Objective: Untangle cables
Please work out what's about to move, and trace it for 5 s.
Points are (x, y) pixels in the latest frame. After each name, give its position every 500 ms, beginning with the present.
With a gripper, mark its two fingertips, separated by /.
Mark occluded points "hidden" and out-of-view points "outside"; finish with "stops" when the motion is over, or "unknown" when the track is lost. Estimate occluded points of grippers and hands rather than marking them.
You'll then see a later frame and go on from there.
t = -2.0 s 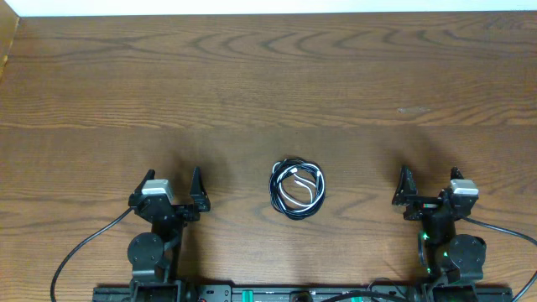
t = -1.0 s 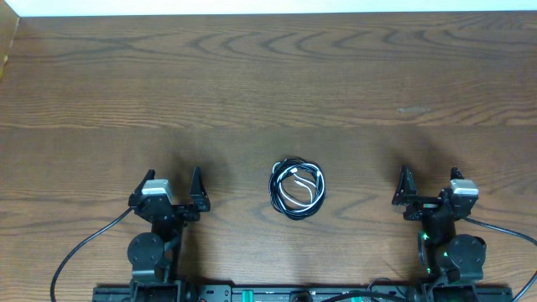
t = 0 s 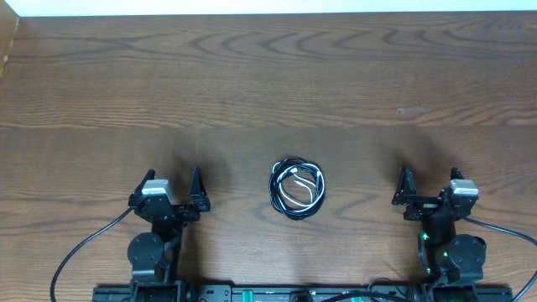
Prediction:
robot's left gripper: (155, 170)/(197, 168) (155, 170)/(197, 168) (155, 170)/(197, 168) (155, 170)/(197, 168) (155, 170)/(197, 168) (155, 170)/(197, 168) (169, 167)/(206, 167) (160, 147)/(202, 151) (167, 137)/(211, 158) (190, 162)/(227, 170) (189, 211)/(228, 213)
robot's right gripper: (405, 166)/(450, 170) (405, 166)/(450, 170) (405, 166)/(450, 170) (405, 166)/(450, 170) (405, 166)/(450, 170) (407, 165)/(452, 167) (404, 162)/(446, 160) (405, 176)/(442, 154) (397, 185)/(425, 157) (364, 152)/(391, 126) (333, 159)/(357, 158)

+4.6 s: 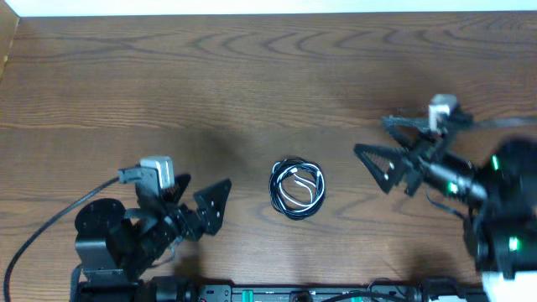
white cable: (299, 185) (299, 185) (299, 185) (299, 185) (299, 185) (295, 184) (284, 192) (288, 186) (295, 178) (304, 185) (306, 187)
long black cable: (297, 189) (297, 189) (297, 189) (297, 189) (297, 189) (292, 187) (279, 194) (287, 192) (297, 189) (301, 191) (303, 191)
short black cable: (296, 188) (296, 188) (296, 188) (296, 188) (296, 188) (291, 187) (279, 194) (287, 192) (296, 190) (300, 191) (302, 191)
robot's left gripper: (191, 175)/(228, 181) (190, 215)/(228, 215) (209, 186)/(249, 197) (219, 192)/(256, 212) (220, 200)/(252, 217) (208, 203)/(238, 214) (211, 206)/(233, 214) (221, 212)/(223, 212) (244, 209)/(246, 210) (276, 216)/(277, 217) (277, 194)/(298, 206)
robot's right gripper: (356, 146)/(379, 124) (325, 165)/(352, 163) (299, 186)/(333, 172) (303, 190)/(341, 191) (290, 198)/(322, 199) (292, 198)/(319, 199) (304, 197)/(304, 197) (297, 175)/(297, 175) (302, 161)/(302, 161) (327, 143)/(327, 143) (338, 179)/(359, 177)

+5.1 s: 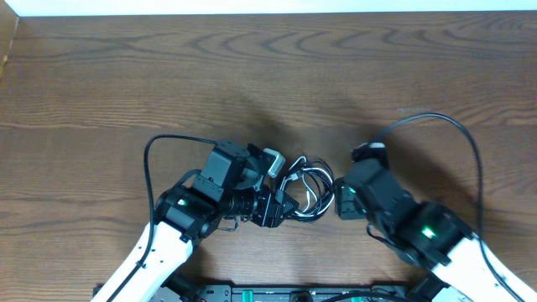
white cable: (306, 187) (305, 188) (305, 188) (306, 175) (308, 151) (309, 142) stops
long black cable: (303, 191) (302, 192) (302, 192) (304, 172) (309, 144) (333, 136) (373, 132) (390, 144) (374, 153) (356, 161) (347, 167)
short black cable: (302, 191) (302, 192) (301, 192) (303, 174) (305, 148) (305, 140) stops
robot's left gripper: (277, 195)/(298, 205) (274, 190)/(292, 203) (266, 203)/(284, 217) (258, 207)/(278, 218) (258, 198)/(285, 211) (264, 194)/(292, 205) (265, 195)/(294, 207) (265, 196)/(293, 207) (274, 195)/(295, 208) (259, 212)/(278, 232) (258, 215)/(277, 234)
robot's right gripper: (334, 185)/(358, 184) (316, 184)/(337, 183) (314, 179)/(330, 179) (310, 162)/(310, 162) (327, 103)/(327, 103) (393, 104)/(393, 104) outside outside outside (432, 124)/(432, 124) (359, 160)/(359, 160)

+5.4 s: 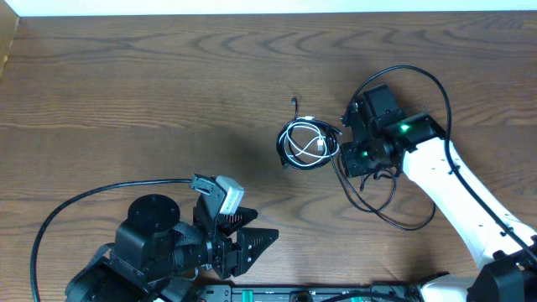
white cable: (310, 142) (310, 142) (310, 142) (310, 142) (310, 142) (310, 142) (310, 142) (318, 150) (331, 162) (325, 172) (325, 171)
long black cable: (349, 170) (345, 167) (345, 167) (346, 166) (346, 166) (345, 166) (348, 166) (358, 157) (370, 143) (357, 166) (367, 168)
short black cable: (305, 141) (305, 141) (305, 141) (305, 141) (305, 141) (305, 141) (305, 141) (311, 146) (321, 154) (319, 164) (319, 163)
robot's left gripper: (258, 215)/(277, 234) (258, 215)/(277, 234) (258, 215)/(277, 234) (258, 215)/(277, 234) (258, 216)/(277, 235) (257, 218)/(276, 236) (257, 218)/(276, 236) (257, 218)/(276, 236) (252, 215)/(275, 235) (254, 201)/(286, 223) (276, 183)/(304, 207)
robot's right gripper: (349, 164)/(349, 164) (331, 165)/(346, 161) (328, 168)/(343, 163) (324, 172)/(340, 166) (309, 170)/(329, 162) (320, 168)/(320, 168) (332, 173)/(332, 173) (365, 128)/(365, 128) (416, 85)/(416, 85) (399, 98)/(399, 98) (408, 102)/(408, 102)

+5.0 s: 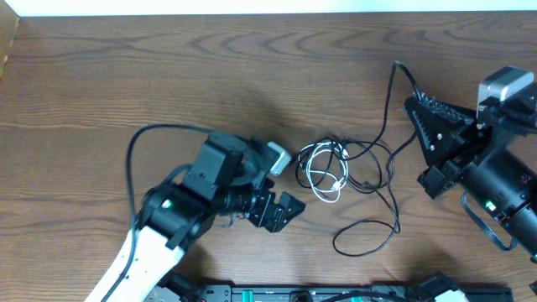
white cable: (325, 171) (325, 171) (325, 171) (324, 173) (307, 179) (239, 189) (217, 217) (240, 213) stops
long black cable: (367, 168) (369, 176) (370, 183) (368, 189) (372, 188) (379, 193) (394, 208) (376, 199) (353, 194) (347, 198) (346, 196)
short black cable: (319, 163) (319, 163) (319, 163) (318, 164) (299, 163) (228, 163) (202, 188) (220, 193) (230, 194) stops
robot's left gripper: (276, 183)/(304, 207) (296, 166)/(321, 188) (322, 168)/(344, 192) (329, 183)/(331, 185) (310, 159)/(311, 160) (172, 152)/(174, 152) (148, 167)/(150, 167) (176, 165)/(178, 166) (207, 171)/(208, 171) stops
robot's right gripper: (408, 102)/(408, 102) (409, 118)/(409, 118) (402, 129)/(402, 129) (399, 136)/(399, 136) (419, 126)/(419, 126) (481, 124)/(481, 124) outside (518, 108)/(518, 108) (391, 88)/(391, 88) (328, 159)/(354, 160) (294, 172)/(321, 170)

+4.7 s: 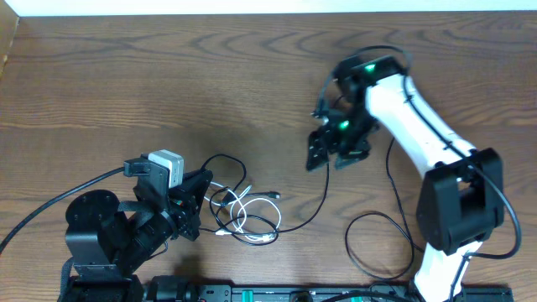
white cable: (243, 214) (243, 214) (243, 214) (242, 214) (241, 214) (243, 213) (257, 211) (271, 209) (264, 212) stops
long black cable: (345, 197) (346, 196) (348, 194) (351, 194) (354, 194) (363, 192) (393, 185) (424, 178) (431, 189) (433, 193) (432, 194)
short black cable: (232, 196) (232, 197) (232, 197) (232, 198) (231, 198) (233, 197) (247, 188) (260, 179) (262, 190) stops
robot's right gripper: (307, 170)/(333, 169) (287, 177)/(319, 168) (299, 191)/(333, 197) (272, 202)/(307, 219) (278, 211)/(308, 230) (289, 221)/(289, 221) (329, 140)/(329, 140) (512, 89)/(512, 89) (531, 98)/(531, 98) (486, 155)/(486, 155) (498, 136)/(498, 136)

